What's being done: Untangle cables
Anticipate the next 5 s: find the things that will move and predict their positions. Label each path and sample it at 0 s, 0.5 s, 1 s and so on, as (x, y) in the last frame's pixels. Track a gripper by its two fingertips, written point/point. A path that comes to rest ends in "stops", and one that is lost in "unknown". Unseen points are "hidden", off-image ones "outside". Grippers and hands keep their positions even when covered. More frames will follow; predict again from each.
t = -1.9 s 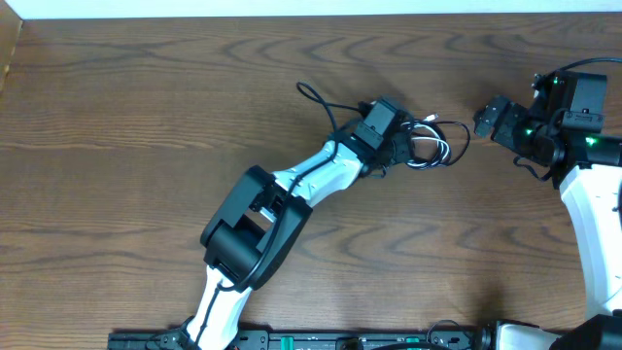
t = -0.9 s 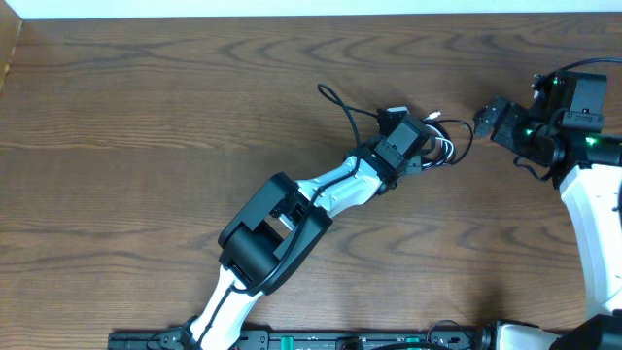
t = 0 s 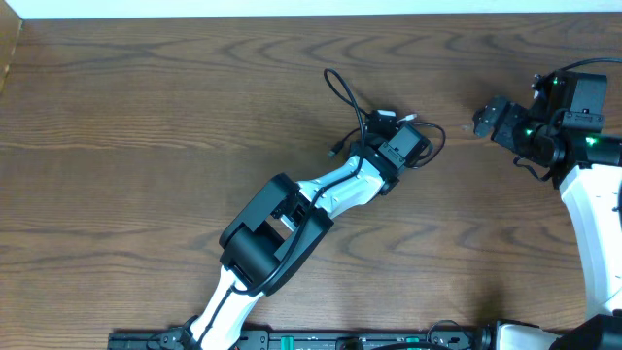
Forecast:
black cable: (397, 142) (398, 147) (400, 151) (385, 143) (369, 134) (369, 139) stops
white cable: (397, 141) (397, 147) (397, 153) (384, 142) (370, 130) (370, 135) stops
robot's left gripper: (361, 149)/(374, 151) (380, 152)/(383, 152) (374, 148)/(376, 148) (361, 114)/(364, 114) (344, 113)/(347, 113) (344, 118)/(347, 118) stops
robot's right gripper: (476, 114)/(519, 135) (478, 114)/(522, 135) (479, 108)/(522, 128) (426, 102)/(463, 105) (382, 119)/(406, 114) (379, 122)/(380, 122) (414, 89)/(414, 89) (436, 95)/(446, 96) (372, 128)/(381, 124) (371, 120)/(371, 120) (430, 83)/(430, 83)

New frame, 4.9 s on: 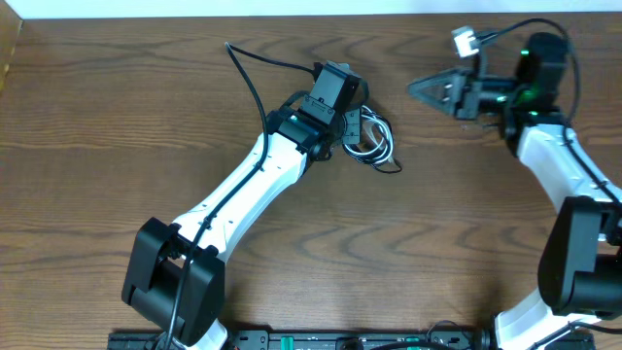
black cable: (368, 141) (365, 141) (364, 139) (349, 132) (334, 127) (330, 122) (327, 116) (333, 112) (335, 117) (339, 124) (343, 127)
white cable: (368, 136) (367, 135) (367, 132) (352, 127) (338, 124) (339, 124) (342, 120) (347, 121) (348, 128) (337, 136) (336, 140)
robot's left gripper: (344, 120)/(346, 120) (344, 119)/(346, 120) (355, 111)/(357, 113) (337, 97)/(340, 99) (321, 91)/(324, 93) (319, 91)/(322, 92) (312, 92)/(315, 94) (314, 93)/(316, 94) (312, 92)/(315, 93) (317, 98)/(319, 99) (326, 106)/(329, 106)
robot's right gripper: (411, 89)/(411, 89) (435, 77)/(435, 78) (389, 94)/(392, 94) (396, 101)/(406, 100) (354, 122)/(366, 118) (352, 122)/(355, 121) (379, 127)/(379, 127) (417, 141)/(417, 141) (410, 144)/(429, 146) (376, 112)/(396, 109) (358, 113)/(368, 109)

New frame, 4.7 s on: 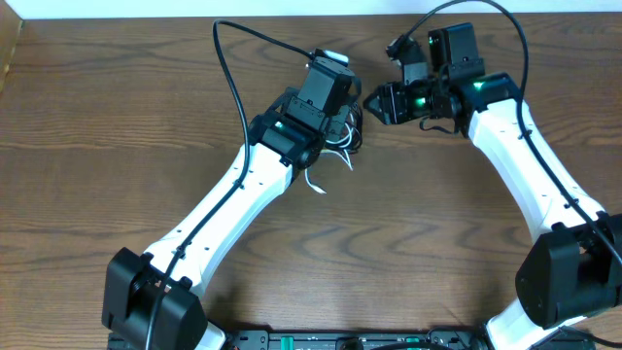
black cable: (341, 126) (344, 128) (346, 129) (356, 123) (358, 130) (344, 157) (365, 149) (358, 138) stops
white cable: (333, 139) (338, 141) (342, 143) (347, 141) (344, 137) (329, 135) (354, 127) (343, 117) stops
robot's left gripper: (319, 101)/(322, 102) (326, 106)/(329, 106) (324, 106)/(327, 106) (326, 106)/(329, 106) (326, 107)/(329, 108) (329, 106)/(331, 107) (355, 98)/(357, 98) (343, 87)/(344, 86) (344, 84)/(345, 83) (344, 84)/(345, 83) (315, 100)/(333, 92)
robot's right gripper: (364, 104)/(379, 100) (351, 122)/(360, 117) (353, 130)/(356, 128) (387, 99)/(387, 99) (460, 79)/(460, 79) (437, 93)/(441, 94) (400, 96)/(413, 94) (369, 106)/(379, 102) (349, 119)/(361, 111) (341, 123)/(344, 120) (350, 117)/(350, 117)

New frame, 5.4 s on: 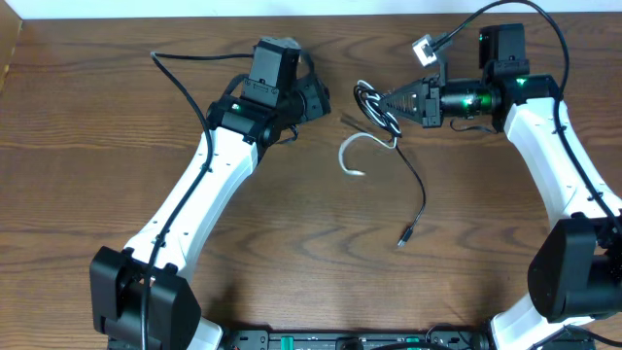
black cable: (387, 137) (385, 141) (388, 139) (390, 135) (390, 133) (390, 133) (388, 157) (387, 172) (382, 175) (378, 175) (377, 175)
white cable: (372, 121) (372, 125) (376, 123) (383, 111) (383, 117) (384, 117) (382, 134) (378, 150) (374, 154) stops
robot's left gripper: (302, 101)/(327, 92) (342, 95)/(365, 98) (351, 115)/(372, 115) (367, 109)/(387, 101) (380, 117)/(396, 112) (390, 117)/(404, 112) (382, 124)/(383, 123) (368, 128)/(369, 127) (332, 158)/(342, 155) (329, 156)/(340, 153) (302, 125)/(312, 121)
robot's right gripper: (381, 103)/(381, 103) (380, 105)/(380, 105) (387, 101)/(387, 101) (389, 100)/(389, 100) (398, 96)/(398, 96) (398, 96)/(398, 96) (398, 96)/(398, 96) (402, 96)/(402, 96) (411, 107)/(420, 108) (383, 117)/(393, 116) (356, 146)/(362, 146)

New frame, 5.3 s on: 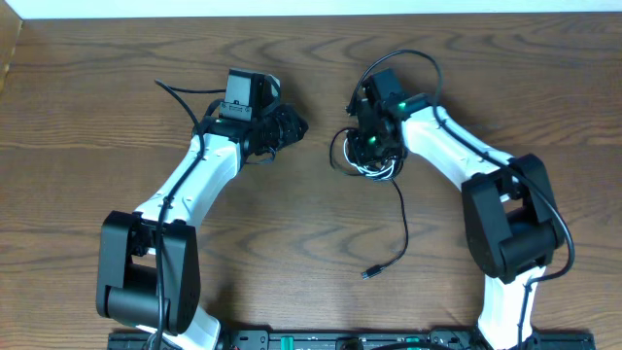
black cable: (376, 175) (375, 177) (375, 177) (376, 164) (378, 151) (379, 138) (363, 145) (361, 147) (363, 148) (354, 156) (340, 169)
white cable: (370, 156) (369, 157) (368, 158) (374, 145) (379, 131) (385, 117) (366, 123) (363, 128) (364, 131) (354, 137) (341, 148)
robot's left gripper: (296, 131)/(306, 126) (296, 131)/(306, 126) (296, 132)/(306, 126) (296, 132)/(306, 126) (296, 132)/(306, 127) (298, 134)/(309, 129) (330, 121)/(342, 116) (347, 107)/(363, 99) (357, 104)/(370, 96) (360, 106)/(361, 105) (343, 123)/(345, 123)
robot's right gripper: (350, 158)/(355, 157) (347, 164)/(351, 163) (352, 156)/(360, 153) (349, 170)/(356, 166) (352, 169)/(352, 169) (377, 113)/(377, 113) (364, 120)/(364, 120) (364, 120)/(364, 120) (364, 120)/(364, 120) (358, 127)/(358, 127) (368, 128)/(372, 129)

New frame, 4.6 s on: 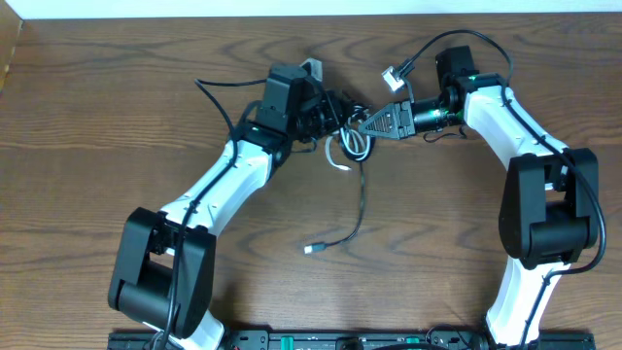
black cable: (352, 158) (337, 172) (334, 170) (335, 170) (335, 169) (332, 168) (335, 166) (329, 165) (330, 162) (338, 157) (358, 149)
white cable: (351, 139) (338, 150) (333, 149) (333, 149) (332, 147) (330, 146) (335, 144) (327, 143) (327, 143) (332, 142) (347, 130)
robot's left gripper: (350, 109)/(352, 108) (342, 125)/(343, 124) (334, 123)/(336, 122) (330, 121)/(331, 120) (330, 121)/(332, 120) (330, 122)/(332, 122) (341, 123)/(342, 122) (323, 119)/(324, 118) (322, 119)/(323, 117) (333, 123)/(335, 123) (353, 95)/(354, 95)
robot's right gripper: (361, 128)/(362, 129) (366, 126)/(370, 127) (335, 133)/(341, 130) (331, 135)/(338, 132) (341, 131)/(341, 131) (431, 92)/(431, 92) (416, 97)/(426, 95) (340, 130)/(351, 123) (334, 144)/(340, 141) (360, 119)/(360, 119) (408, 111)/(408, 111)

